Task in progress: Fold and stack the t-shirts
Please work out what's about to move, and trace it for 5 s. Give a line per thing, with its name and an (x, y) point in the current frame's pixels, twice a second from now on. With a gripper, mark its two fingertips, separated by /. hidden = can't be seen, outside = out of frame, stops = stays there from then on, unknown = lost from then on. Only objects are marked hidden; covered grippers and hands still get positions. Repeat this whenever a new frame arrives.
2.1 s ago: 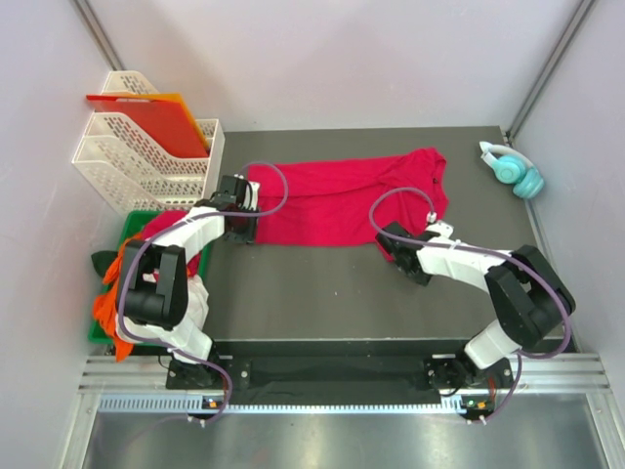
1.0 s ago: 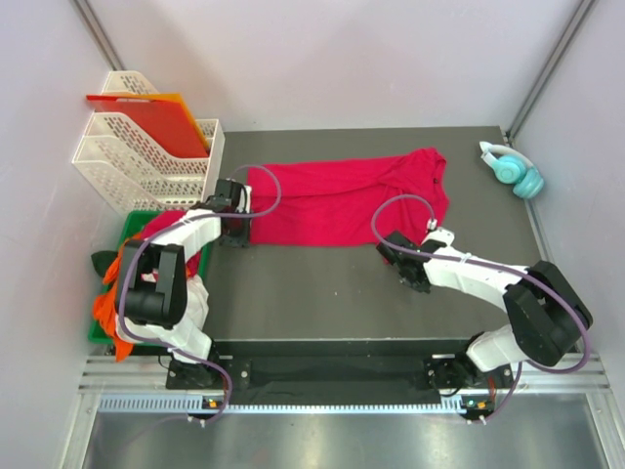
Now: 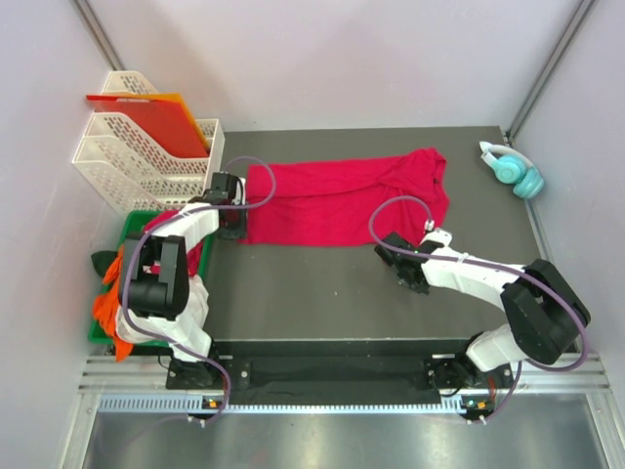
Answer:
robot's left gripper: (234, 236)/(243, 237) (236, 238)/(245, 239) (241, 237)/(241, 237) (231, 230)/(231, 230) (230, 242)/(230, 242) (230, 234)/(230, 234) (231, 215)/(231, 215) (234, 202)/(234, 202) (235, 191)/(235, 191) (236, 186)/(236, 186) (239, 186)/(239, 186)
robot's right gripper: (418, 282)/(418, 282) (418, 283)/(418, 283) (418, 283)/(418, 283) (429, 270)/(429, 270) (447, 265)/(447, 265) (447, 245)/(447, 245) (451, 221)/(451, 221) (438, 186)/(438, 186) (444, 186)/(444, 186) (439, 173)/(439, 173) (440, 181)/(440, 181)

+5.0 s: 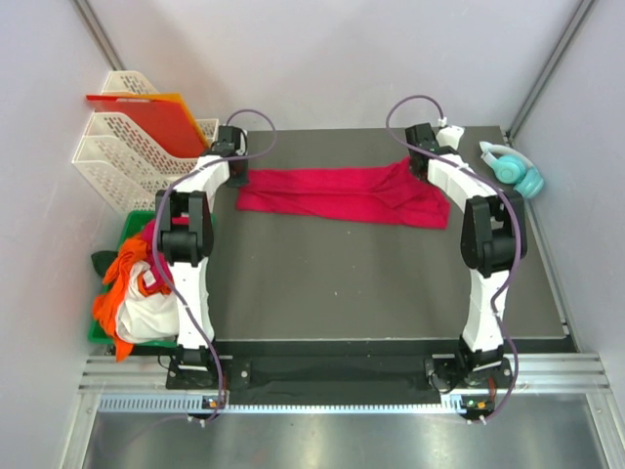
red t-shirt: (352, 194) (352, 193) (352, 193) (352, 194) (352, 196) (352, 220) (351, 230) (350, 238) stops
robot's left gripper: (239, 185)/(239, 185) (231, 182)/(247, 182) (230, 188)/(247, 188) (245, 194)/(260, 194) (246, 204)/(259, 204) (241, 232)/(254, 233) (234, 260)/(246, 262) (244, 211)/(256, 213) (247, 232)/(257, 233) (246, 236)/(256, 237) (249, 238)/(259, 239)
robot's right gripper: (440, 180)/(440, 180) (428, 169)/(440, 174) (412, 184)/(425, 188) (402, 198)/(414, 202) (405, 214)/(415, 218) (416, 242)/(425, 246) (423, 260)/(434, 264) (405, 223)/(405, 223) (391, 248)/(403, 249) (388, 254)/(399, 255) (396, 253)/(396, 253)

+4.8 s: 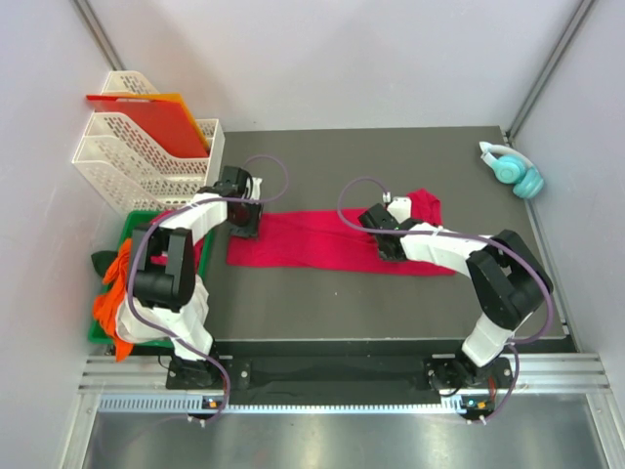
robot's left gripper: (248, 237)/(258, 239) (250, 239)/(260, 240) (250, 238)/(260, 240) (250, 241)/(260, 243) (248, 240)/(258, 242) (246, 213)/(256, 214) (252, 203)/(261, 205) (249, 204)/(258, 206) (249, 217)/(258, 218) (248, 219)/(257, 221) (249, 248)/(257, 251)
robot's right gripper: (393, 254)/(397, 254) (396, 246)/(396, 246) (386, 224)/(386, 224) (381, 212)/(397, 213) (398, 243)/(400, 243) (391, 249)/(396, 250) (405, 265)/(408, 266) (407, 266)/(411, 266) (409, 266)/(413, 267) (412, 262)/(417, 263) (414, 232)/(418, 233)

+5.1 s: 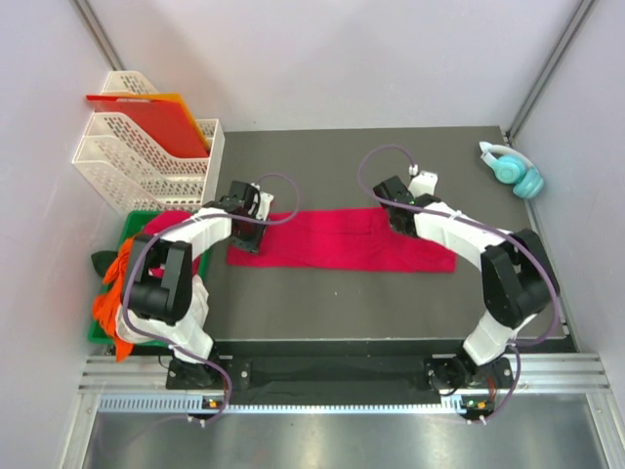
red t-shirt: (350, 238) (350, 238) (348, 234) (349, 232) (346, 231) (346, 237) (346, 246) (347, 254) stops
robot's left gripper: (249, 249)/(257, 252) (250, 250)/(257, 252) (253, 251)/(259, 255) (264, 266)/(269, 271) (287, 282)/(290, 289) (315, 290)/(317, 297) (342, 317)/(342, 325) (352, 306)/(352, 318) (325, 209)/(332, 219) (300, 205)/(307, 209) (279, 227)/(285, 231)
robot's right gripper: (413, 227)/(417, 228) (414, 230)/(418, 231) (409, 214)/(413, 215) (406, 201)/(410, 202) (393, 190)/(400, 191) (379, 186)/(386, 187) (361, 184)/(369, 186) (361, 183)/(372, 184) (412, 144)/(423, 147) (414, 217)/(415, 217) (416, 211)/(416, 211)

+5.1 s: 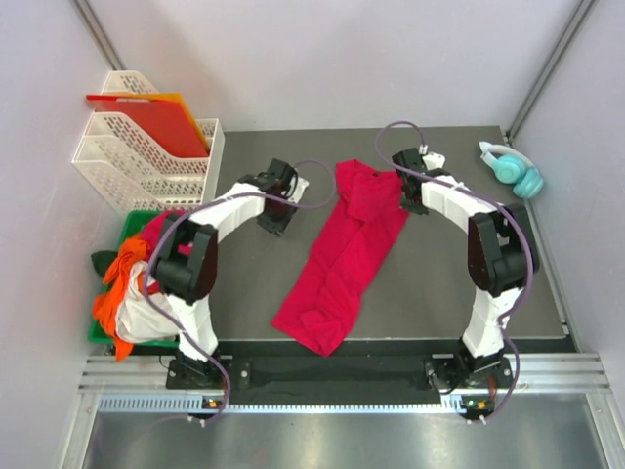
red t-shirt: (346, 254) (346, 254) (346, 254) (345, 255) (342, 247) (340, 240) stops
robot's left gripper: (272, 230)/(279, 235) (291, 214)/(298, 218) (327, 230)/(332, 235) (335, 223)/(341, 228) (325, 208)/(332, 211) (295, 186)/(302, 188) (288, 197)/(297, 200) (265, 242)/(274, 246) (269, 251)/(277, 255) (270, 256)/(278, 260) (270, 259)/(278, 262)
robot's right gripper: (413, 210)/(414, 210) (399, 199)/(401, 200) (397, 209)/(398, 210) (393, 207)/(395, 207) (374, 189)/(378, 189) (368, 183)/(373, 184) (382, 171)/(389, 172) (346, 265)/(354, 264) (350, 305)/(358, 304) (345, 323)/(355, 323) (348, 325)/(348, 325)

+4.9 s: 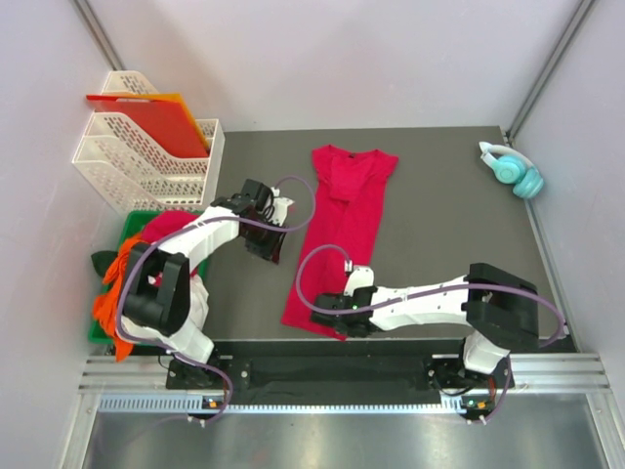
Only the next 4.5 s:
red t-shirt: (340, 240) (345, 246) (347, 248) (347, 248) (347, 248) (347, 248) (346, 243) (346, 233) stops
robot's left gripper: (270, 259)/(278, 262) (270, 260)/(278, 264) (271, 257)/(280, 261) (295, 211)/(302, 213) (313, 206)/(319, 208) (323, 207)/(329, 208) (326, 201)/(332, 202) (319, 187)/(326, 188) (308, 181)/(317, 183) (282, 220)/(292, 223)
robot's right gripper: (348, 325)/(348, 325) (367, 333)/(367, 333) (367, 320)/(380, 323) (370, 226)/(371, 226) (365, 218)/(365, 218) (364, 217)/(364, 217) (352, 200)/(352, 200) (351, 188)/(352, 189) (355, 174)/(369, 177) (358, 250)/(373, 250)

